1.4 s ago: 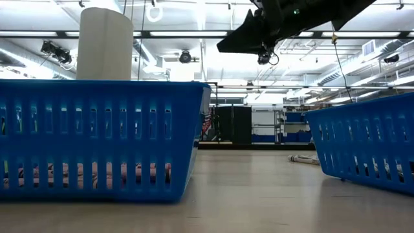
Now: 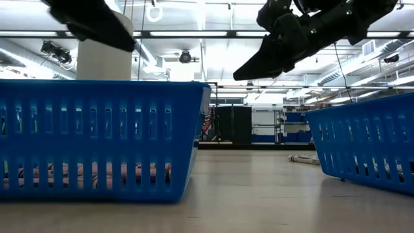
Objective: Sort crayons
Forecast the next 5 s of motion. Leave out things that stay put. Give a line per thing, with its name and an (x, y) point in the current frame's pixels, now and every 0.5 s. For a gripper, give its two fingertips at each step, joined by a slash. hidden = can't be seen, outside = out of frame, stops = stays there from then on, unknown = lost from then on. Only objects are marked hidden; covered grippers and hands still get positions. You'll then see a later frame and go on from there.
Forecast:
robot's left gripper: (132, 50)/(133, 45) (156, 57)/(159, 57) (199, 24)/(199, 27) (199, 47)/(197, 50) (195, 70)/(196, 73) (194, 71)/(196, 74) (194, 72)/(196, 74) stops
robot's right gripper: (234, 76)/(234, 77) (244, 91)/(244, 93) (239, 91)/(240, 92) (249, 98)/(251, 100) (259, 109)/(261, 111) (257, 106)/(259, 109) (259, 107)/(261, 110) (254, 118)/(256, 121) (257, 121)/(259, 123) (276, 134)/(278, 135) (299, 141)/(300, 141)

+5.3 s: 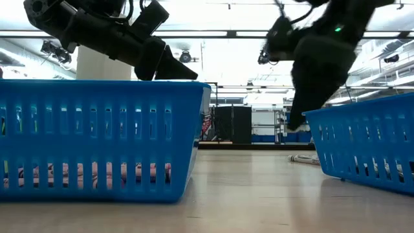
robot's left gripper: (194, 73)/(196, 75) (182, 77)/(184, 80) (178, 72)/(181, 74) stops
robot's right gripper: (290, 128)/(291, 128) (295, 152)/(299, 151) (295, 154)/(299, 153) (296, 164)/(300, 163) (303, 142)/(306, 141) (336, 148)/(339, 145) (332, 155)/(335, 153) (328, 150)/(332, 149) (330, 149)/(334, 147) (329, 163)/(334, 160) (332, 163)/(333, 162)

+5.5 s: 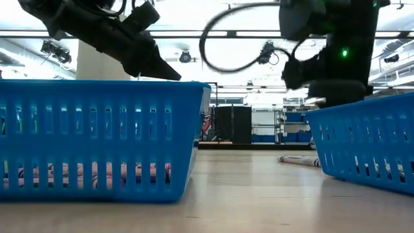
white crayon: (335, 148) (287, 91) (239, 34) (219, 11) (219, 11) (198, 15) hidden hidden hidden hidden hidden
robot's left gripper: (178, 75)/(180, 77) (196, 42)/(194, 37) (212, 42)/(210, 34) (232, 30)/(233, 19) (233, 27)/(233, 26) (221, 33)/(221, 31) (87, 35)/(82, 27) outside outside outside outside
robot's right gripper: (336, 148)/(337, 148) (254, 43)/(255, 44) (214, 0)/(215, 1) outside (212, 2)/(213, 4) outside/(234, 2) (238, 43)/(239, 45) (227, 44)/(228, 45) (218, 40)/(219, 42) (218, 42)/(219, 44) (221, 48)/(222, 50)

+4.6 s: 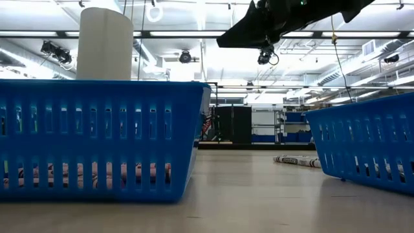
white crayon: (301, 161) (301, 161) (301, 161) (300, 161) (299, 161) (297, 161) (284, 145) (263, 118) (242, 92) (208, 40) (191, 9)
robot's left gripper: outside outside (137, 43)/(136, 36) (164, 80)/(167, 78) (166, 92)/(169, 92) (137, 110)/(136, 113) (135, 110)/(134, 113) (136, 111)/(134, 113) (154, 96)/(153, 95) (183, 59)/(180, 52) (196, 31)/(195, 20)
robot's right gripper: (218, 42)/(219, 44) (223, 52)/(223, 54) (245, 84)/(247, 85) (276, 112)/(277, 113) (277, 139)/(279, 139) (284, 154)/(286, 153) (289, 172)/(291, 170) (275, 162)/(275, 161) (239, 110)/(240, 110) (195, 30)/(196, 31) outside

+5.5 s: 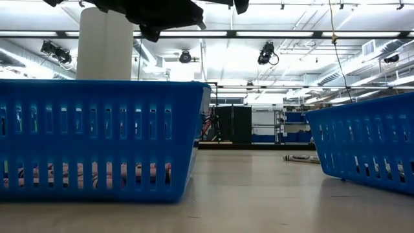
white crayon: (188, 8) (181, 22) hidden hidden hidden hidden hidden hidden hidden hidden hidden
robot's left gripper: (201, 19)/(201, 14) (195, 33)/(195, 31) (81, 31)/(78, 24) outside outside outside (16, 33)/outside (96, 57)/(82, 43) (135, 65)/(130, 61) stops
robot's right gripper: outside (182, 1)/(186, 6) (201, 46)/(204, 47) (194, 54)/(197, 53) (182, 45)/(185, 47) (190, 64)/(192, 65) (216, 95)/(217, 95) (240, 114)/(241, 113) (272, 136)/(272, 134) (308, 154)/(308, 151) (318, 148)/(319, 145)

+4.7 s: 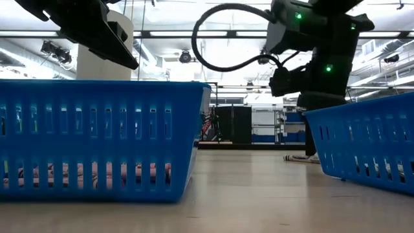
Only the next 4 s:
robot's left gripper: (137, 66)/(131, 62) (136, 66)/(131, 62) (136, 66)/(131, 62) (138, 63)/(134, 58) (172, 52)/(168, 47) (198, 47)/(197, 41) (210, 28)/(210, 19) (214, 16)/(213, 6) (215, 15)/(215, 11)
robot's right gripper: (309, 154)/(310, 152) (320, 143)/(321, 140) (327, 155)/(328, 153) (333, 165)/(333, 165) (300, 131)/(301, 131) (245, 41)/(245, 43) (234, 38)/(233, 40) (229, 35)/(229, 37) (228, 32)/(227, 34)

